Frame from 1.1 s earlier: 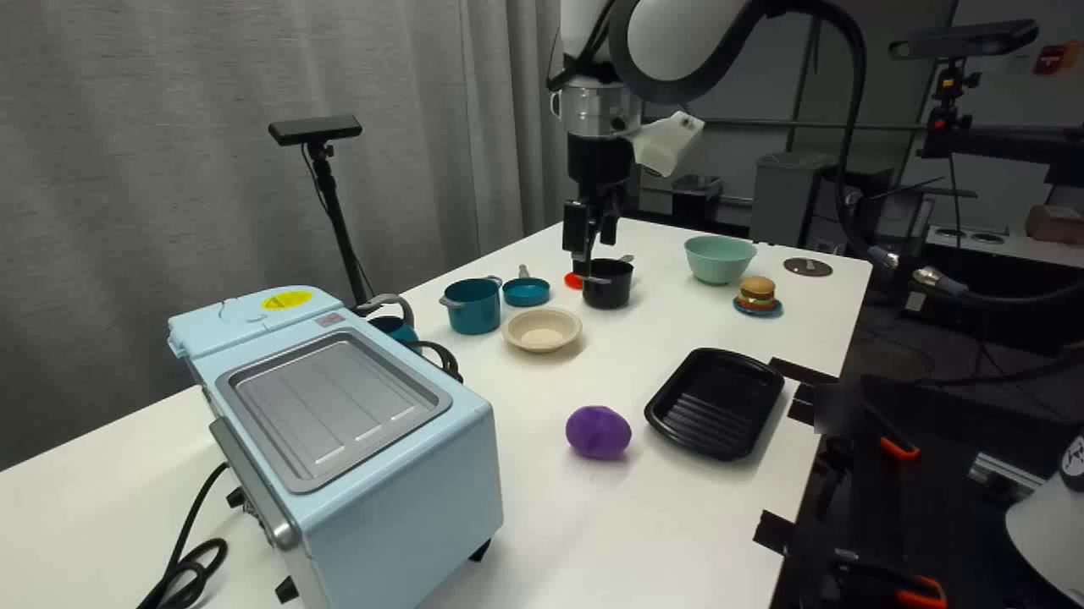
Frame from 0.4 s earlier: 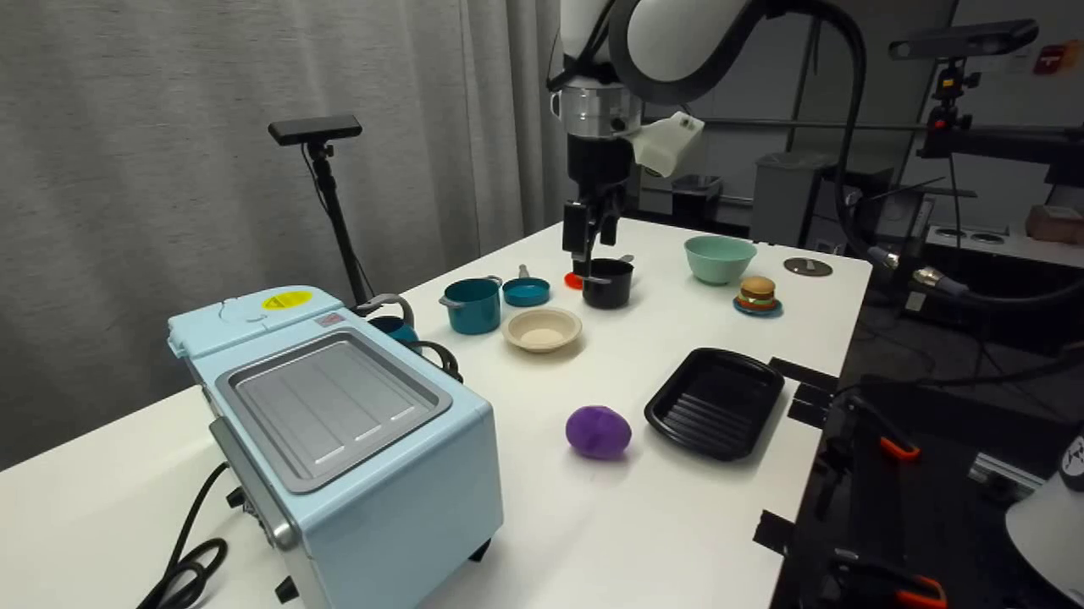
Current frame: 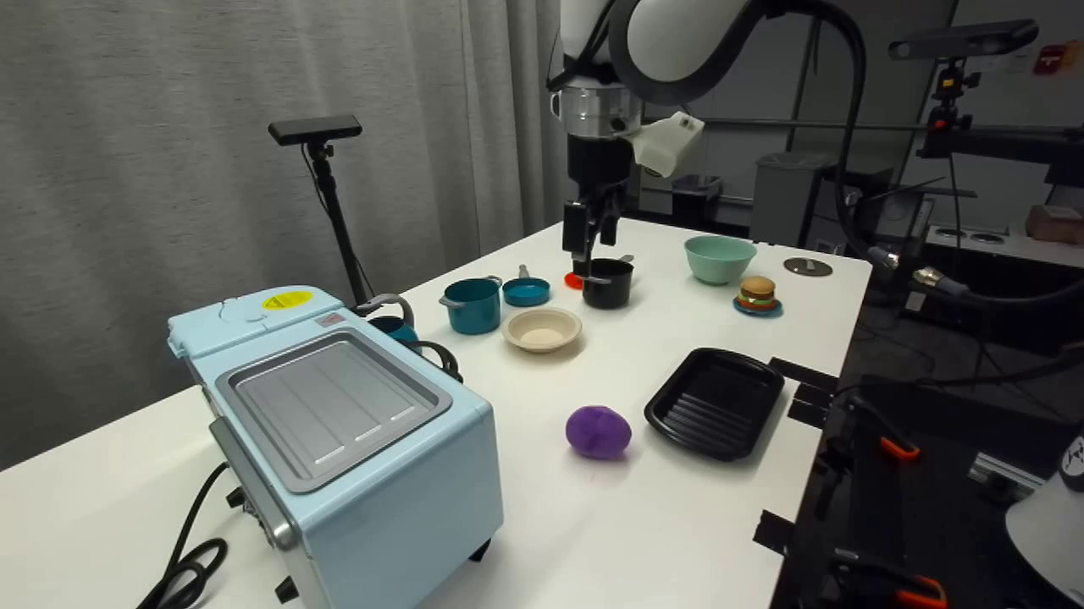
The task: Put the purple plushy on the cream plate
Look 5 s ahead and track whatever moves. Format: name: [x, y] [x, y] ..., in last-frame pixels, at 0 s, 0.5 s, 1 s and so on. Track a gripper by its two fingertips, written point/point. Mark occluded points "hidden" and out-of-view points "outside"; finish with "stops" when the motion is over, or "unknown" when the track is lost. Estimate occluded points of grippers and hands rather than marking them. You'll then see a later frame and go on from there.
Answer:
purple plushy: [598, 431] [598, 431] [598, 431] [598, 431] [597, 432] [595, 434] [569, 393] [537, 340] [530, 316] [533, 313] [537, 326]
gripper: [606, 243]/[583, 272] [607, 243]/[583, 272] [595, 283]/[576, 315] [595, 354]/[583, 393] [602, 403]/[597, 448] [586, 420]/[582, 461] [570, 409]/[567, 427] [533, 339]/[528, 349] [522, 299]/[515, 307] [531, 313]/[524, 320] [539, 323]/[530, 331]

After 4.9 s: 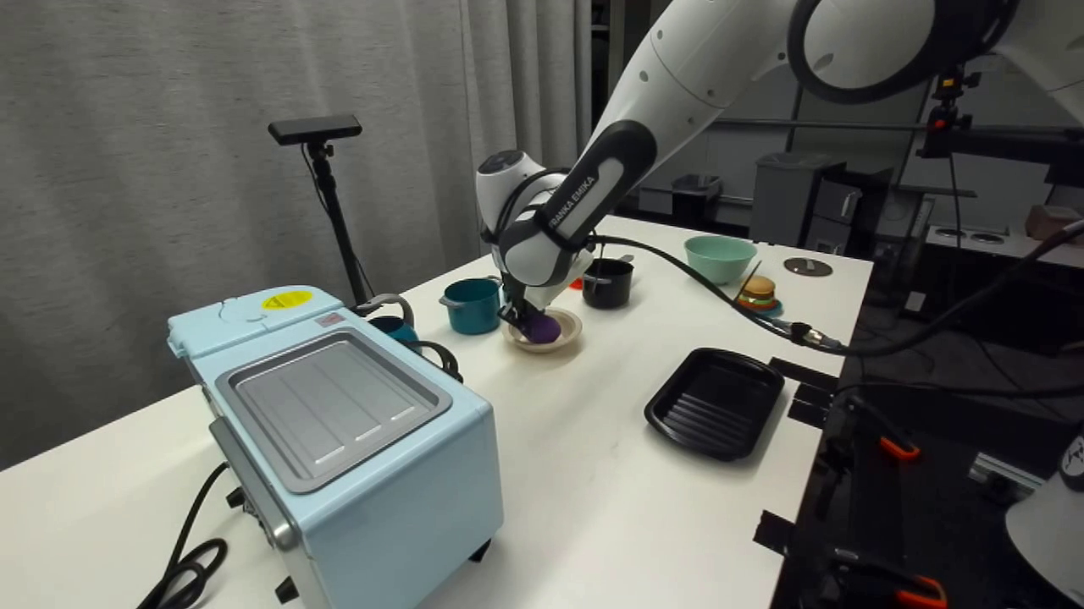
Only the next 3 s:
gripper: [539, 323]/[530, 331] [537, 303]/[515, 323] [531, 285]/[499, 310] [551, 275]/[519, 299] [560, 274]/[527, 297] stops

